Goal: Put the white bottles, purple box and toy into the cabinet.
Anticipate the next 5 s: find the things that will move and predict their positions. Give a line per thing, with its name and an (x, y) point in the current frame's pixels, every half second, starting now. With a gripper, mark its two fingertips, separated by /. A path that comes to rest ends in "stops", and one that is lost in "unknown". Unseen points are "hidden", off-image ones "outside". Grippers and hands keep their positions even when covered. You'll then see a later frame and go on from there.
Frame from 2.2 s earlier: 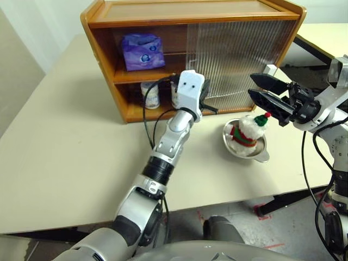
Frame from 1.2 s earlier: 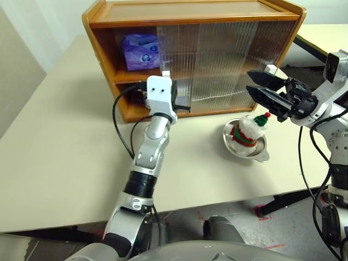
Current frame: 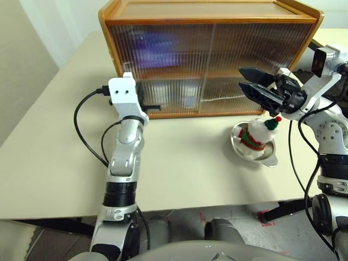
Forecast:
ribbed glass sliding door: (164, 71) (159, 71) (151, 71) stops
ribbed glass sliding door: (249, 69) (243, 68) (234, 66) (234, 66) (234, 66) (234, 66) (234, 66) (219, 66) (192, 67) (167, 68) (157, 69)
white plush bear with green hat: (256, 138) (251, 136) (245, 134) stops
steel bowl with handles: (253, 142) (249, 140) (244, 138) stops
left gripper: (131, 80)/(140, 82) (156, 75)/(171, 89) (166, 73)/(180, 96) (160, 72)/(176, 94) (156, 71)/(173, 93) (156, 72)/(175, 93) (159, 73)/(177, 93) stops
right gripper: (239, 69)/(239, 84) (262, 72)/(256, 81) (280, 73)/(271, 78) (280, 73)/(274, 76) (277, 73)/(273, 75) (271, 75)/(268, 77) (270, 76)/(268, 78) (260, 72)/(257, 74) (235, 75)/(233, 77) (213, 77)/(210, 79) (212, 73)/(208, 75)

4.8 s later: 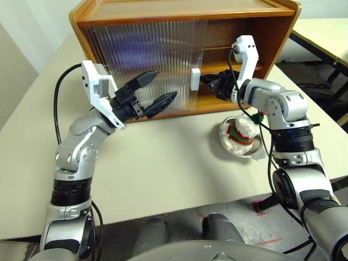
white plush bear with green hat: (245, 134) (245, 134) (243, 133) (239, 131) (239, 131) (239, 130) (240, 131) (245, 106) (249, 65) (242, 49) (236, 46)
left gripper: (159, 71)/(178, 92) (162, 71)/(180, 91) (169, 70)/(186, 91) (171, 71)/(189, 91) (170, 70)/(188, 91) (169, 69)/(186, 90) (169, 69)/(186, 90) (172, 69)/(189, 90) (170, 69)/(188, 89) (169, 68)/(187, 88) (167, 67)/(187, 88)
right gripper: (203, 76)/(200, 78) (225, 67)/(220, 70) (251, 81)/(239, 87) (275, 119)/(255, 127) (259, 129)/(242, 138) (252, 128)/(235, 135) (251, 129)/(243, 131) (257, 104)/(251, 105) (261, 60)/(255, 62) (253, 42)/(247, 44) (247, 38)/(237, 42)

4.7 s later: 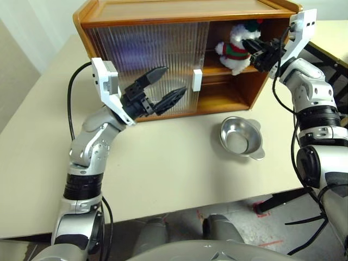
white plush bear with green hat: (239, 47) (234, 46) (230, 45) (231, 43) (232, 45) (232, 47) stops
left gripper: (168, 67)/(187, 88) (167, 67)/(187, 88) (166, 67)/(186, 88) (169, 68)/(188, 88) (171, 68)/(190, 89) (172, 69)/(190, 90) (171, 71)/(190, 91) (171, 73)/(190, 93) stops
right gripper: (248, 39)/(243, 41) (246, 38)/(234, 43) (243, 37)/(225, 44) (251, 29)/(227, 39) (253, 47)/(233, 58) (262, 85)/(247, 91) (276, 123)/(271, 126) (269, 136)/(268, 147) (266, 141)/(262, 154) (270, 145)/(267, 157) (264, 145)/(261, 158)

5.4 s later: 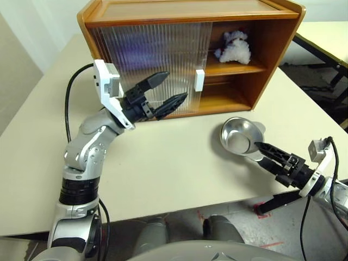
steel bowl with handles: (243, 136) (243, 135) (238, 131) (236, 116) (233, 98) (228, 91) (224, 86) (222, 86) stops
left gripper: (169, 72)/(188, 93) (169, 71)/(188, 92) (168, 70)/(187, 90) (167, 69)/(185, 89) (166, 67)/(184, 87) (163, 65)/(183, 86) (158, 65)/(178, 86) (157, 65)/(178, 86) (160, 65)/(181, 86) (162, 65)/(183, 86) (162, 64)/(183, 85)
right gripper: (254, 143)/(252, 156) (256, 146)/(257, 157) (255, 141)/(257, 147) (251, 126)/(252, 131) (246, 107)/(244, 112) (238, 99)/(237, 104) (231, 92)/(228, 97) (230, 89)/(225, 97) (234, 85)/(227, 98) (235, 83)/(226, 101) (220, 100)/(207, 112)

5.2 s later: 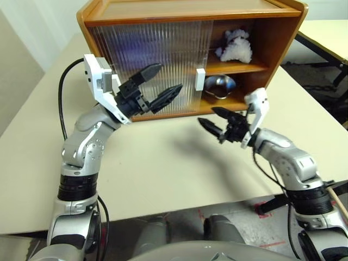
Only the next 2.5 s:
ribbed glass sliding door: (162, 70) (162, 70) (170, 68) (195, 67) (231, 65) (239, 65)
right gripper: (212, 108)/(198, 118) (198, 87)/(185, 93) (206, 79)/(197, 80) (228, 76)/(221, 76) (260, 75)/(254, 75) (266, 83)/(259, 84)

